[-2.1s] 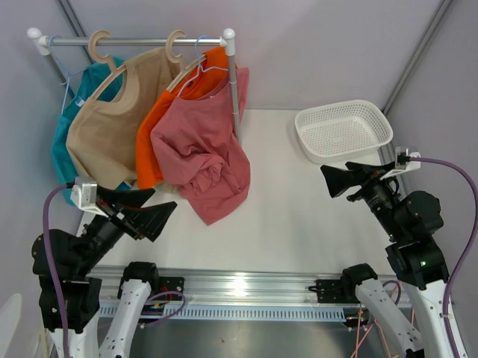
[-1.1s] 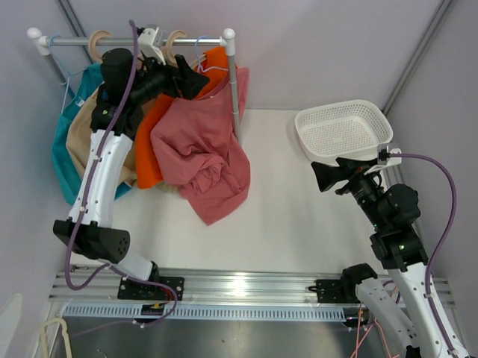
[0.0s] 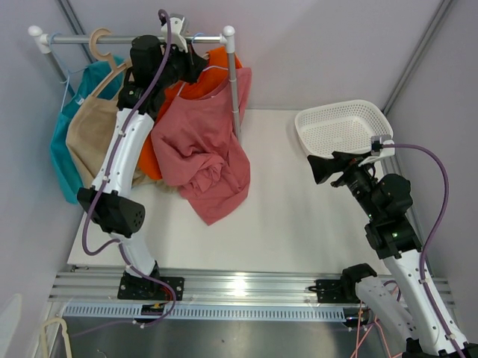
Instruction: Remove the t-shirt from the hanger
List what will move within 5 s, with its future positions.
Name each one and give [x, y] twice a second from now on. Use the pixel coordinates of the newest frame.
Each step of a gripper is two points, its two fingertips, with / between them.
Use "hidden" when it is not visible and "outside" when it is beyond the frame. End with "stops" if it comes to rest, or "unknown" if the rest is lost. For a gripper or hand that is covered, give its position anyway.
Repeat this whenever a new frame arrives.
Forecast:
pink t-shirt: [206, 148] [199, 141] [199, 176] [201, 183] [203, 200] [222, 210] [262, 164] [305, 99] [326, 92] [329, 122] [327, 127]
orange t-shirt: [187, 123] [188, 126] [192, 129] [193, 130] [195, 131] [194, 134] [194, 136] stops
blue wire hanger: [204, 81] [188, 72] [173, 117] [179, 135] [180, 148] [150, 195] [144, 218] [170, 192] [182, 153] [182, 133] [191, 107]
robot's left gripper: [207, 62]/[207, 62] [180, 57]/[180, 57] [167, 101]/[167, 101] [173, 121]/[173, 121] [188, 113]/[188, 113] [179, 155]/[179, 155] [145, 186]/[145, 186] [180, 150]/[180, 150] [173, 114]/[173, 114] [186, 96]/[186, 96] [192, 65]/[192, 65]
robot's right gripper: [310, 155]/[333, 152] [297, 152]/[319, 145] [223, 228]/[231, 197] [176, 231]/[187, 214] [178, 285]/[178, 285] [229, 212]/[230, 212] [286, 134]/[286, 134] outside [374, 16]/[374, 16] [337, 117]/[350, 126] [361, 86]/[384, 102]

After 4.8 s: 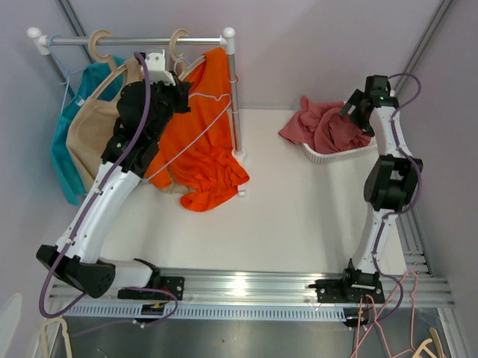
orange t-shirt: [196, 137] [196, 137] [198, 137] [198, 137] [197, 137] [195, 137] [196, 137] [188, 139] [171, 154] [176, 182] [179, 188]
blue wire hanger: [187, 123] [196, 88] [201, 90] [210, 91] [217, 91] [214, 90] [213, 87] [214, 86] [216, 87] [223, 89] [224, 89]
beige plastic hanger: [187, 84] [187, 84] [188, 82] [188, 82] [188, 82] [188, 82] [190, 81] [174, 83] [143, 100] [143, 142] [151, 151]
robot's left gripper: [188, 83]/[188, 83] [200, 45]/[200, 45] [213, 58]/[213, 58] [209, 59]/[236, 66] [161, 58]/[192, 64] [184, 75]/[201, 77] [192, 63]/[192, 63] [171, 59]/[171, 59] [137, 85]/[137, 85] [139, 126]/[140, 126] [146, 129]/[147, 129]
robot's right gripper: [343, 119]/[363, 133] [368, 82]/[392, 99] [366, 84]/[390, 101] [364, 87]/[388, 103] [359, 91]/[382, 107] [357, 92]/[380, 107] [356, 94]/[378, 109] [340, 93]/[364, 103] [247, 174]/[261, 146] [178, 229]/[192, 200] [158, 232]/[171, 204]

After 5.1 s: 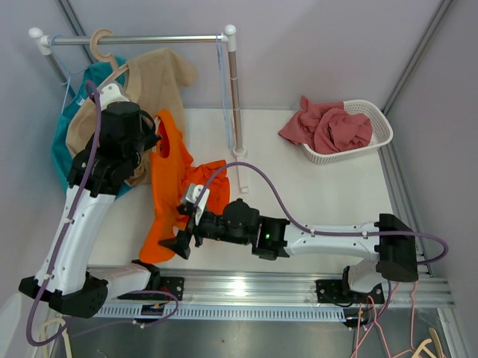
orange t-shirt: [179, 189] [181, 186] [187, 209] [198, 214] [224, 201] [278, 168] [341, 90] [337, 103] [336, 123] stops
beige plastic hanger: [153, 153] [153, 151] [160, 140] [150, 168] [134, 215] [138, 202] [147, 142] [164, 111] [166, 90] [177, 84] [188, 81]
robot's left gripper: [149, 128]/[150, 128] [151, 128]/[151, 128] [162, 116]/[162, 116] [165, 133]/[166, 133] [125, 189]/[126, 189] [143, 167]/[143, 167] [143, 106]/[143, 106] [169, 85]/[169, 85] [166, 60]/[167, 60] [181, 48]/[181, 48] [196, 61]/[197, 61]
robot's right gripper: [158, 242]/[171, 212] [156, 232]/[162, 222] [160, 276]/[160, 276] [184, 259]/[184, 259] [269, 198]/[269, 198] [327, 94]/[327, 94] outside [368, 51]/[368, 51] [353, 101]/[375, 114] [370, 72]/[396, 87] [362, 83]/[387, 97]

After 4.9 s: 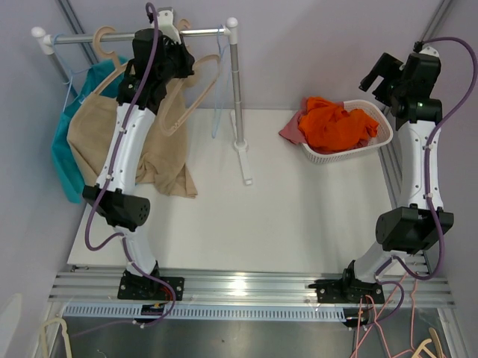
beige t-shirt: [137, 124] [137, 124] [137, 124] [137, 124] [139, 124] [150, 123] [153, 124] [161, 149] [169, 181] [176, 193] [184, 200]
teal t-shirt: [97, 134] [97, 134] [97, 134] [97, 134] [97, 134] [100, 134] [102, 134] [105, 134] stops
beige plastic hanger: [187, 81] [190, 82] [192, 83] [194, 84] [198, 84] [198, 84] [200, 84] [201, 83] stops
beige plastic hanger: [119, 87] [119, 87] [119, 87] [119, 87] [121, 87] [126, 86] [127, 84] [134, 112] [142, 151] [147, 167] [152, 179]
robot's left gripper: [192, 59]/[193, 59] [186, 68]/[209, 69] [103, 77]/[137, 75] [92, 85]/[121, 79] [101, 66]/[125, 61] [124, 55]/[124, 55] [130, 47]/[130, 47] [132, 94]/[132, 94] [130, 121]/[130, 121] [131, 133]/[131, 133] [144, 132]/[144, 132]
robot's right gripper: [364, 81]/[389, 95] [358, 83]/[382, 96] [349, 82]/[373, 94] [352, 68]/[376, 80] [349, 72]/[373, 84] [347, 75]/[371, 86] [343, 76]/[366, 87] [262, 132]/[283, 122] [191, 244]/[197, 210] [163, 256]/[166, 245] [197, 303]/[197, 303]

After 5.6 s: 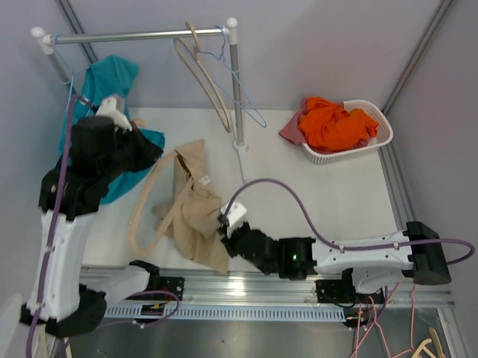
beige t-shirt: [193, 209] [208, 211] [273, 170] [332, 123] [353, 111] [343, 132] stops
beige plastic hanger: [157, 192] [143, 242] [157, 234] [159, 199] [155, 164] [151, 132] [147, 111] [156, 85] [165, 84] stops
robot's left gripper: [160, 149]/[160, 149] [145, 205]/[145, 205] [163, 192]/[163, 192] [157, 167]/[157, 167] [138, 114]/[138, 114] [146, 97]/[146, 97] [142, 76]/[142, 76] [152, 49]/[152, 49] [172, 56]/[179, 56] [122, 69]/[153, 66] [69, 82]/[98, 70]
robot's right gripper: [218, 230]/[218, 230] [246, 194]/[246, 194] [309, 99]/[309, 99] outside [349, 72]/[349, 72] [333, 150]/[333, 150] [346, 110]/[364, 119] [353, 99]/[378, 112] [359, 96]/[385, 109] [351, 94]/[376, 106] [348, 93]/[373, 105]

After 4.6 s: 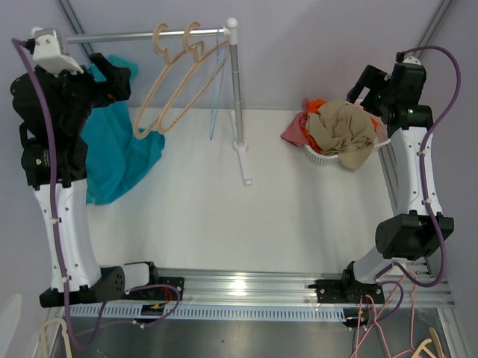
teal t-shirt: [108, 134] [108, 134] [108, 134] [108, 134] [113, 131] [124, 126] [134, 134] [151, 194] [156, 213] [161, 216] [169, 218]
blue wire hanger: [84, 89] [84, 89] [84, 89] [85, 88] [90, 85] [99, 78] [99, 90] [122, 163] [129, 184] [132, 173] [136, 158]
robot's left gripper: [95, 75]/[128, 69] [75, 86]/[102, 73] [67, 80]/[94, 66] [69, 81]/[90, 70] [76, 73]/[82, 69] [95, 61]/[95, 61] [85, 61]/[85, 61] [105, 144]/[105, 144] [103, 159]/[103, 159] [110, 141]/[110, 141] [112, 132]/[112, 132]
robot's right gripper: [350, 94]/[375, 106] [349, 92]/[374, 104] [351, 83]/[375, 95] [353, 85]/[374, 97] [356, 87]/[377, 99] [356, 89]/[375, 102] [336, 86]/[357, 91] [218, 193]/[224, 165] [168, 253]/[176, 226] [191, 265]/[191, 265] [187, 267]/[187, 267]

